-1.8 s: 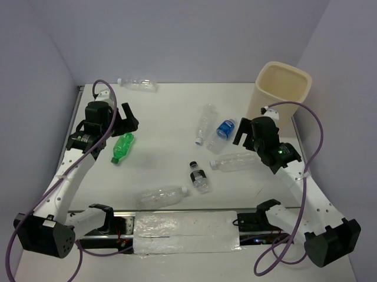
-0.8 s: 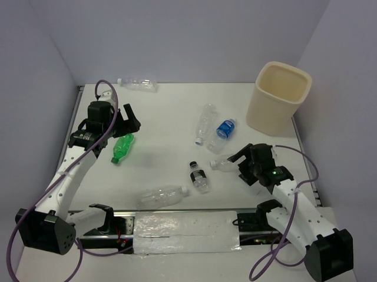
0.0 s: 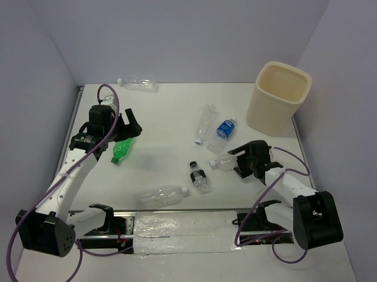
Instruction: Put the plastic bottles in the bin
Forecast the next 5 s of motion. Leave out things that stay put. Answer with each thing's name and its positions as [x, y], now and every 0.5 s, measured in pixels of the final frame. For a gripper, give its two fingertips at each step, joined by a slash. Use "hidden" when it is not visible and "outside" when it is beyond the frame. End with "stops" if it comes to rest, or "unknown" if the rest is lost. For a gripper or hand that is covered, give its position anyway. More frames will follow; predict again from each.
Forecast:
clear bottle with white cap: [235, 161] [243, 147] [271, 94] [293, 52] hidden hidden hidden hidden [286, 100] [286, 100] hidden
green bottle: [123, 147] [123, 147] [123, 147] [123, 147] [123, 147] [123, 147] [130, 145] [159, 120] [173, 115] [176, 116] [214, 101]
robot's left gripper: [122, 133]/[141, 128] [123, 133]/[141, 129] [124, 133]/[142, 128] [121, 137]/[139, 132] [110, 144]/[129, 139] [111, 146]/[129, 143] [121, 145]/[135, 143] [159, 112]/[170, 111] [171, 114]/[179, 115] [171, 115]/[180, 116] [157, 119]/[171, 122]
robot's right gripper: [229, 152]/[235, 168] [238, 141]/[243, 151] [290, 60]/[303, 70] [287, 61]/[301, 67] [281, 68]/[302, 77] [287, 63]/[309, 76] [287, 69]/[310, 83] [211, 75]/[233, 76] [174, 99]/[191, 100] [169, 104]/[180, 106] [200, 88]/[215, 90]

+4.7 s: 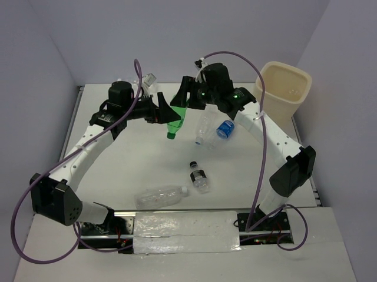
green bottle: [177, 116] [235, 94] [292, 72] [293, 73] hidden hidden hidden hidden hidden hidden hidden
slim clear bottle: [205, 124] [205, 124] [205, 124] [205, 124] [205, 124] [204, 124] [204, 123] [211, 109] [287, 42] [309, 47] hidden
robot's left gripper: [170, 116]/[181, 117] [151, 126]/[167, 130] [151, 147]/[168, 152] [154, 153]/[171, 160] [153, 152]/[171, 158] [142, 140]/[163, 141] stops
robot's right gripper: [171, 103]/[184, 105] [227, 70]/[243, 74] [301, 56]/[316, 66] [290, 61]/[306, 72] [265, 51]/[287, 61] [201, 104]/[221, 104] [195, 123]/[212, 124] [198, 111]/[210, 112] [281, 33]/[296, 42] [294, 58]/[306, 67] [278, 68]/[296, 80]

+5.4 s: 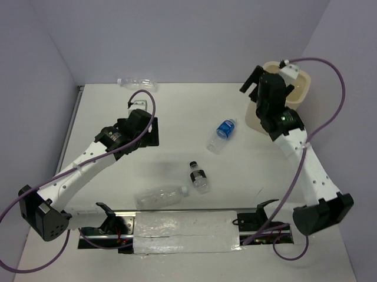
blue-label bottle: [221, 136] [221, 136] [219, 126] [246, 82] hidden hidden hidden hidden [276, 96] stops
small black-label bottle: [199, 177] [199, 177] [199, 177] [199, 177] [199, 177] [199, 177] [199, 177] [199, 177] [199, 177] [203, 162] [226, 105]
robot's left gripper: [133, 138]/[154, 138] [132, 136]/[153, 134] [132, 137]/[153, 135] [131, 137]/[152, 135] [130, 137]/[151, 134] [129, 137]/[151, 134] [131, 137]/[152, 135] [126, 135]/[146, 129] [129, 138]/[148, 131] stops
robot's right gripper: [249, 82]/[269, 93] [221, 134]/[236, 146] [214, 136]/[223, 143] [218, 84]/[229, 89] [283, 59]/[295, 65] [272, 84]/[290, 94] [265, 57]/[289, 68] [202, 146]/[222, 143] [191, 174]/[209, 169] [197, 173]/[209, 170] [243, 78]/[257, 83]

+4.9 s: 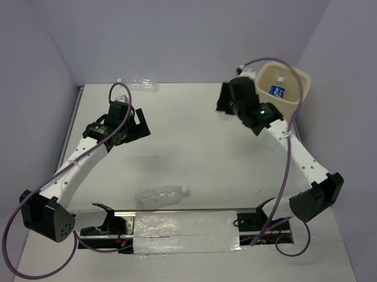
blue-label bottle: [276, 96] [274, 95] [273, 94] [272, 94] [271, 94] [271, 94] [271, 94] [271, 94] [271, 94] [270, 94] [266, 95]
large clear bottle: [161, 197] [161, 197] [161, 197] [161, 197] [161, 197] [161, 195] [177, 159] [227, 95] [281, 61] [286, 71] [279, 86]
robot's left gripper: [130, 138]/[149, 131] [130, 138]/[149, 132] [130, 138]/[149, 132] [117, 136]/[136, 127] [114, 134]/[133, 123] [113, 133]/[132, 122] [111, 133]/[130, 122] [103, 128]/[121, 115] [104, 129]/[122, 116] [110, 125]/[128, 113] [128, 110]/[142, 98]
robot's right gripper: [218, 104]/[232, 106] [274, 70]/[285, 78] [274, 67]/[292, 80] [179, 155]/[194, 143] [164, 193]/[170, 173] [162, 201]/[165, 183] [165, 194]/[170, 181] [216, 91]/[232, 89] [283, 57]/[299, 65] [283, 69]/[303, 79] [287, 64]/[310, 75]

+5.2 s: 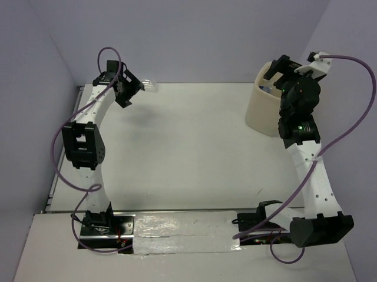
clear bottle with white cap: [138, 85] [138, 85] [138, 85] [137, 84] [136, 86] [167, 137] [173, 141] [175, 141] [183, 137] [283, 60] hidden
robot's left gripper: [131, 103]/[143, 90] [139, 97]/[144, 82] [143, 92]/[144, 77] [144, 90]/[144, 79] [139, 93]/[144, 83] [161, 146]/[171, 145] [166, 146]/[175, 147] [168, 145]/[177, 146] [164, 138]/[178, 139] [141, 111]/[158, 111] [141, 114]/[158, 113]
robot's right gripper: [274, 61]/[298, 70] [238, 93]/[260, 96] [240, 97]/[262, 100] [237, 100]/[259, 103] [233, 103]/[255, 105] [208, 103]/[227, 103] [187, 117]/[202, 122] [175, 125]/[189, 131] [180, 124]/[191, 127] [291, 43]/[307, 52] [306, 65]/[321, 71]

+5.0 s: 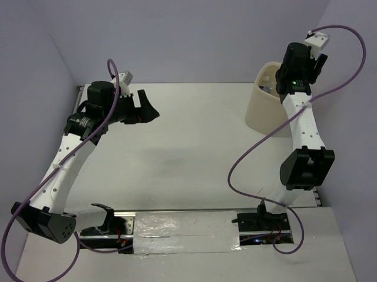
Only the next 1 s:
robot's right gripper: [306, 65]/[321, 71] [293, 73]/[311, 79] [271, 58]/[293, 64]

